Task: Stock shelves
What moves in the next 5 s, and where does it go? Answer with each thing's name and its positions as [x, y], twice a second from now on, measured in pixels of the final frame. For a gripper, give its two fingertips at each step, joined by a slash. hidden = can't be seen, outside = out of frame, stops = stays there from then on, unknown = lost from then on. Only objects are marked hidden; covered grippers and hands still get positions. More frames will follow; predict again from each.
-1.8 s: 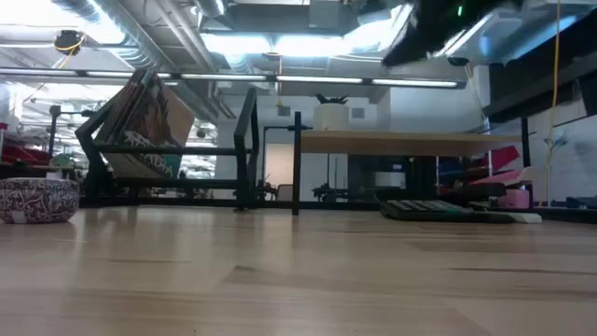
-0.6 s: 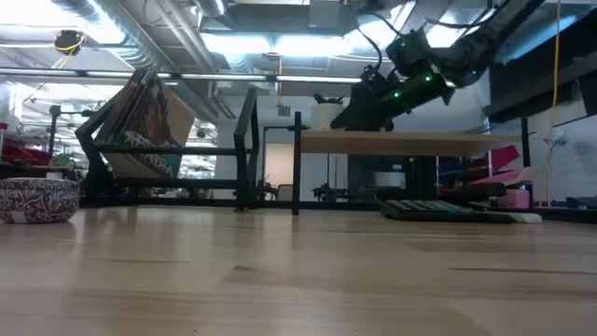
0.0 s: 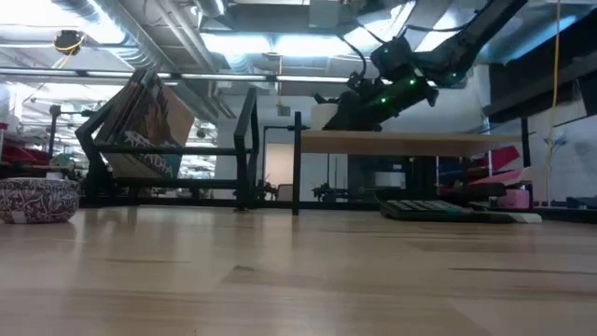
succulent in white pot: [329, 114] [329, 113] [341, 68] [377, 43] [441, 91] [543, 138] [590, 167] [595, 170] [594, 169] [593, 167] [590, 184]
right gripper: [322, 130]/[332, 129] [312, 124]/[326, 123] [325, 68]/[343, 72] [373, 42]/[386, 53] [440, 95]/[446, 101] [559, 147]/[549, 151] outside outside outside outside outside

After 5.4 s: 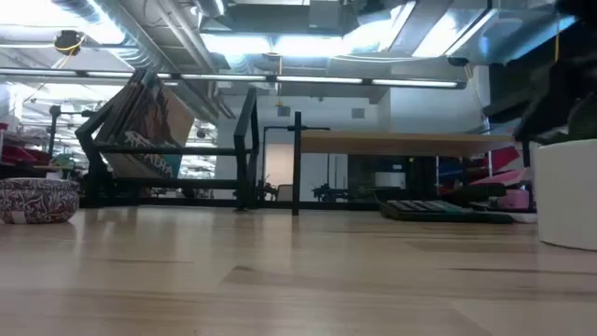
black calculator: [424, 206] [424, 206] [424, 206] [424, 206] [424, 206] [424, 206] [424, 206] [424, 206] [424, 206] [421, 206] [411, 206]
right gripper: [595, 126]/[515, 137] [511, 67]/[474, 105] [544, 200]/[474, 203] [588, 203]/[550, 204] [574, 199]/[552, 200] [545, 194]/[536, 194] [517, 189]/[520, 189] [523, 185]/[508, 182] [520, 183]/[490, 181] [494, 187]/[470, 189] [473, 197]/[464, 196]

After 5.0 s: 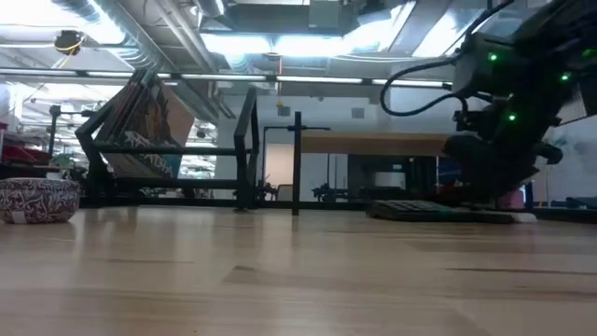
black stapler: [462, 203] [451, 131] [441, 59] [297, 64] [141, 111] [110, 139] [97, 162] [86, 188] [82, 199] stops
black calculator: [411, 206] [404, 206] [396, 206] stops
right gripper: [473, 197]/[464, 196] [478, 115]/[470, 117] [483, 33]/[476, 37] [358, 48]/[360, 49] [212, 109]/[222, 105] [177, 138]/[189, 134] [164, 161]/[178, 159] [147, 181]/[165, 178] [211, 171]/[225, 166] [335, 150]/[342, 145] [479, 161]/[485, 157]

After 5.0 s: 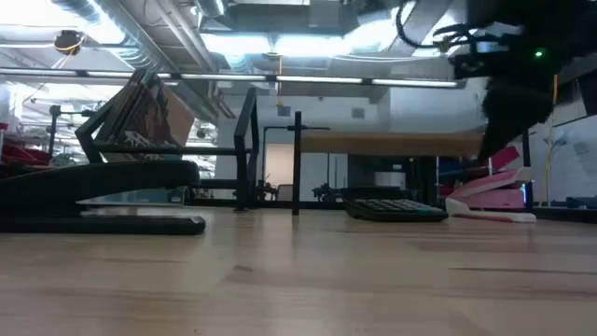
pink and white stapler: [492, 197] [492, 197] [492, 197] [488, 198] [480, 158] [469, 92] [281, 112] [92, 132] [61, 160] [67, 184] [67, 184]
right gripper: [479, 161]/[485, 157] [510, 165]/[515, 164] [493, 186]/[491, 182] [500, 188]/[497, 184] [508, 142]/[505, 140] [518, 63]/[515, 65] [345, 88]/[354, 87] [173, 113]/[193, 109] [164, 117]/[181, 114] [213, 101]/[221, 100] [390, 63]/[381, 45]

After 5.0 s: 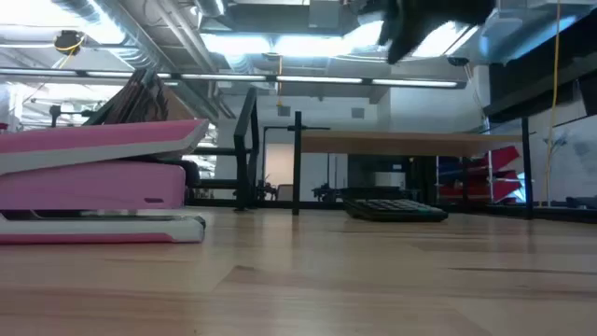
black calculator: [393, 206] [393, 206] [393, 206] [394, 209] [392, 214] [392, 216] [390, 216] [454, 151] [544, 115] hidden hidden
right gripper: [390, 63]/[381, 45] [471, 140]/[475, 138] [449, 182]/[444, 182] [438, 200]/[432, 196] [417, 186]/[424, 201] [388, 181]/[402, 203] [362, 188]/[376, 205] [430, 123]/[437, 145] [535, 83]/[532, 110] outside outside

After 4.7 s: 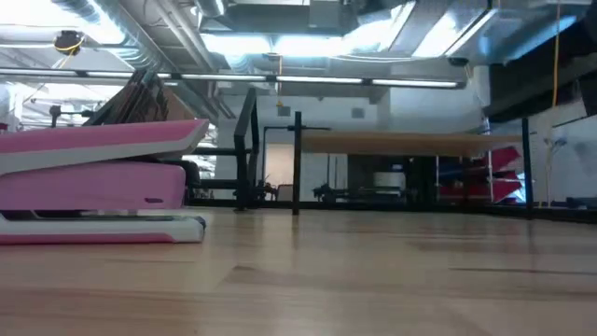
right gripper: outside outside [499, 12]/[513, 15] [486, 35]/[498, 32] [464, 73]/[474, 61] [451, 95]/[457, 76] [448, 92]/[453, 68] [446, 88]/[449, 61] [444, 86]/[449, 59] stops
left gripper: outside outside outside outside outside outside outside outside outside [157, 74]/[174, 75] [140, 87]/[162, 92]

